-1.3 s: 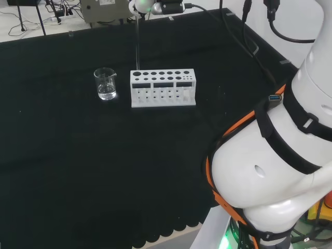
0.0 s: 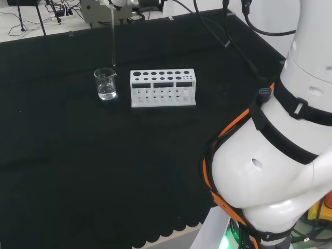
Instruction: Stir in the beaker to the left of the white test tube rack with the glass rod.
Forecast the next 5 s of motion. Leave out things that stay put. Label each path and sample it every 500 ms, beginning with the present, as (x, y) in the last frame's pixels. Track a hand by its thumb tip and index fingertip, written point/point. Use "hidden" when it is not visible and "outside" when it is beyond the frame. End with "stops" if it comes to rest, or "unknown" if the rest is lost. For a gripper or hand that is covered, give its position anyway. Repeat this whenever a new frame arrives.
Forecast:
glass rod: (113, 36) (110, 39) (98, 41) (98, 43) (99, 44) (100, 45) (103, 54) (104, 61) (107, 63) (108, 66) (98, 68)
white robot hand: (114, 8)/(110, 6) (110, 10)/(106, 9) (98, 13)/(94, 11) (97, 15)/(93, 13) (98, 16)/(94, 14) (99, 17)/(95, 15) (102, 26)/(98, 25) (104, 34)/(100, 32) (107, 36)/(103, 34) (108, 39)/(104, 37) (98, 42)/(93, 40)

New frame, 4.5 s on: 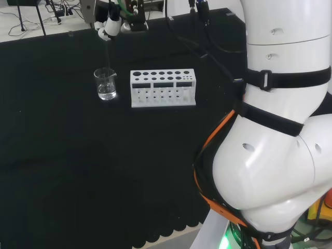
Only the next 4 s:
glass rod: (108, 66) (98, 68) (101, 68) (104, 68) (104, 69) (98, 67) (103, 65) (105, 66) (98, 68)
white robot hand: (108, 39)/(104, 37) (98, 42)/(93, 40) (101, 42)/(97, 40) (104, 42)/(100, 40) (104, 43)/(100, 41) (97, 40)/(93, 38) (103, 38)/(99, 36) (104, 39)/(100, 37) (97, 42)/(93, 40)

